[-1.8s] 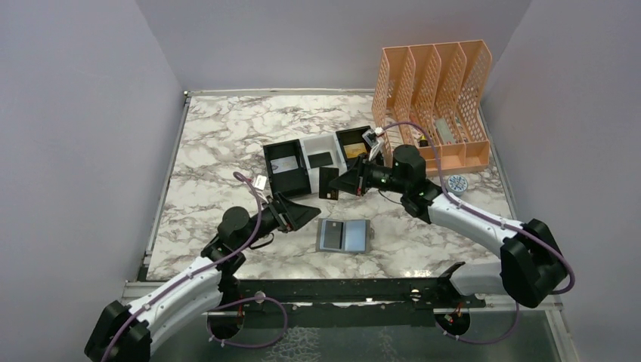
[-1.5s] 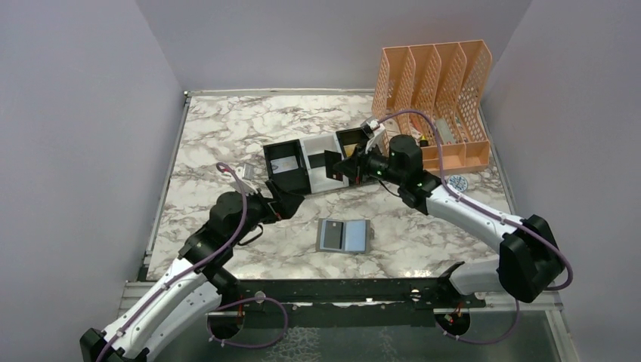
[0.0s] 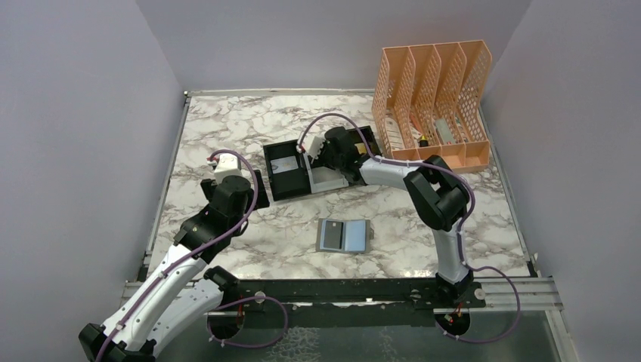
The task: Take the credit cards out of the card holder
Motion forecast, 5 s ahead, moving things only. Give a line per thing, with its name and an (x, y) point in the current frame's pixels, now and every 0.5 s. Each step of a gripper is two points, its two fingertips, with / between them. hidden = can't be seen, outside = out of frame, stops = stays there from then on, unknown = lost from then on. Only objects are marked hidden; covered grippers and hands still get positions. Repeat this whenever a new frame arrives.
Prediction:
robot's left gripper: (229, 193)/(260, 188) (229, 193)/(260, 188) (229, 194)/(261, 188) (229, 194)/(261, 189) (229, 194)/(261, 189) (229, 194)/(261, 189) (229, 194)/(261, 189) (236, 194)/(267, 190) (260, 183)/(287, 178) (267, 180)/(285, 177) (269, 182)/(278, 181)
robot's right gripper: (322, 155)/(323, 153) (316, 166)/(318, 158) (316, 166)/(321, 157) (317, 165)/(319, 164) (322, 170)/(324, 169) (324, 164)/(326, 162) (317, 159)/(320, 157) (321, 163)/(324, 161) (322, 164)/(325, 162) (322, 162)/(325, 160) (324, 167)/(328, 165)

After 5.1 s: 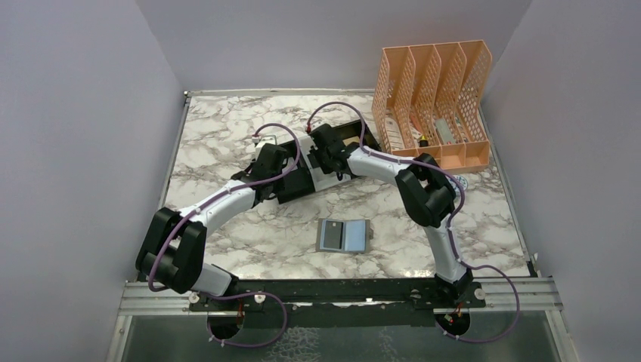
robot's left gripper: (269, 182)/(276, 181) (270, 179)/(274, 179) (270, 179)/(275, 179) (264, 176)/(283, 175) (276, 197)/(296, 194) (294, 211)/(311, 210) (315, 224)/(327, 225) (328, 231)/(331, 231) (326, 229)/(329, 230) stops
robot's right gripper: (325, 167)/(328, 165) (320, 162)/(323, 160) (320, 163)/(323, 161) (321, 155)/(330, 150) (341, 202)/(352, 199) (338, 220)/(346, 220) (338, 233)/(343, 234) stops

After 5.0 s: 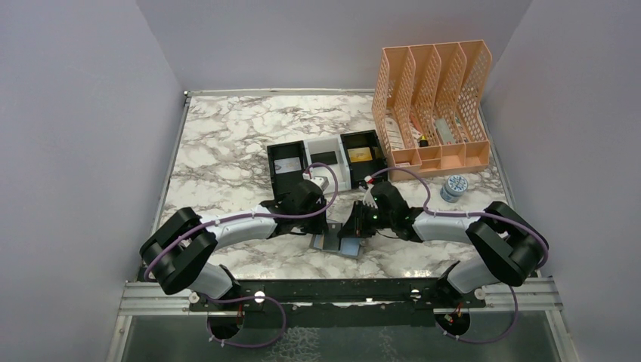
black credit card: (332, 237) (330, 236) (330, 236) (330, 236) (330, 237) (336, 236) (337, 236) (338, 236) (341, 234) (346, 233) (346, 233)
robot's left gripper: (323, 227)/(327, 228) (322, 227)/(327, 228) (321, 228)/(325, 229) (321, 228)/(327, 230) (323, 230)/(326, 231) (328, 229)/(330, 230) (328, 230)/(330, 230) (328, 230)/(331, 231) (328, 230)/(331, 231) (324, 230)/(332, 233) (336, 224)/(346, 226)
robot's right gripper: (338, 234)/(340, 235) (338, 236)/(340, 237) (338, 238)/(340, 239) (337, 238)/(339, 239) (337, 238)/(339, 238) (346, 236)/(347, 237) (351, 237)/(352, 237) (343, 235)/(347, 236) (349, 232)/(349, 232) (354, 231)/(355, 231) (354, 231)/(355, 231)

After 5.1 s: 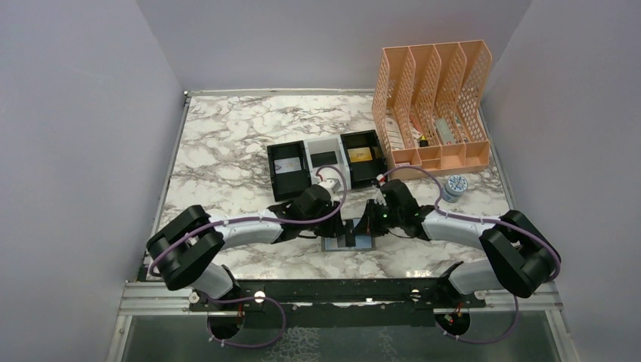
black credit card: (346, 233) (345, 233) (344, 233) (347, 233) (348, 231) (352, 227) (357, 215) (362, 195) (343, 173) (324, 161) hidden
robot's left gripper: (339, 230)/(345, 231) (338, 234)/(343, 234) (337, 234)/(341, 234) (335, 233)/(339, 234) (337, 234)/(339, 234) (336, 233)/(339, 234) (329, 231)/(340, 234) (293, 210)/(321, 213) (246, 194)/(276, 190) (231, 188)/(263, 185) (229, 188)/(262, 185)
robot's right gripper: (354, 231)/(355, 231) (352, 232)/(355, 232) (350, 231)/(351, 231) (353, 233)/(356, 233) (348, 233)/(350, 233) (354, 226)/(355, 227) (361, 214)/(361, 214) (367, 195)/(368, 194) (350, 175)/(351, 173) (331, 159)/(331, 158) (326, 157)/(326, 155)

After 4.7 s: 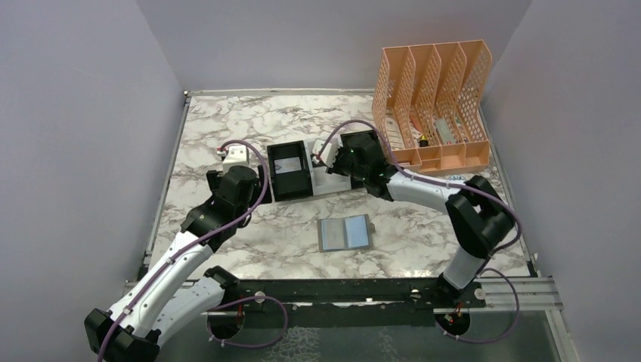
robot's left gripper: (231, 188)/(263, 185) (230, 188)/(262, 185) (229, 189)/(261, 186) (230, 189)/(262, 187) (230, 189)/(262, 187) (230, 189)/(262, 187) (231, 190)/(262, 188) (231, 190)/(262, 188) (231, 190)/(262, 188) (249, 191)/(279, 191) (311, 215)/(332, 221)
robot's right gripper: (328, 158)/(329, 156) (323, 154)/(324, 153) (322, 161)/(323, 152) (322, 164)/(324, 152) (323, 155)/(336, 138) (337, 193)/(354, 189) (334, 226)/(351, 221) (326, 230)/(342, 225) (332, 227)/(340, 224) (335, 228)/(340, 226) (338, 228)/(343, 228)

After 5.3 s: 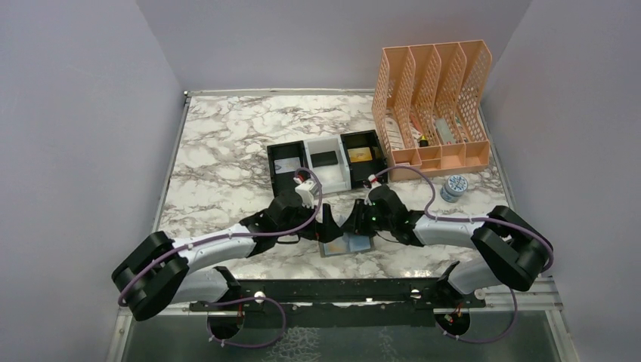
robot's left gripper: (324, 226)/(343, 232) (332, 227)/(349, 233) (338, 228)/(353, 234) (345, 237)/(352, 240) (355, 236)/(364, 241) (365, 242)/(376, 248) (329, 220)/(347, 225) (277, 216)/(302, 213) (277, 217)/(302, 213) (282, 218)/(306, 215) (285, 220)/(309, 217)
robot's right gripper: (341, 228)/(345, 229) (343, 228)/(347, 229) (344, 227)/(350, 228) (346, 225)/(353, 227) (360, 207)/(374, 211) (368, 208)/(383, 214) (361, 213)/(372, 215) (330, 225)/(345, 222) (330, 231)/(347, 226) stops

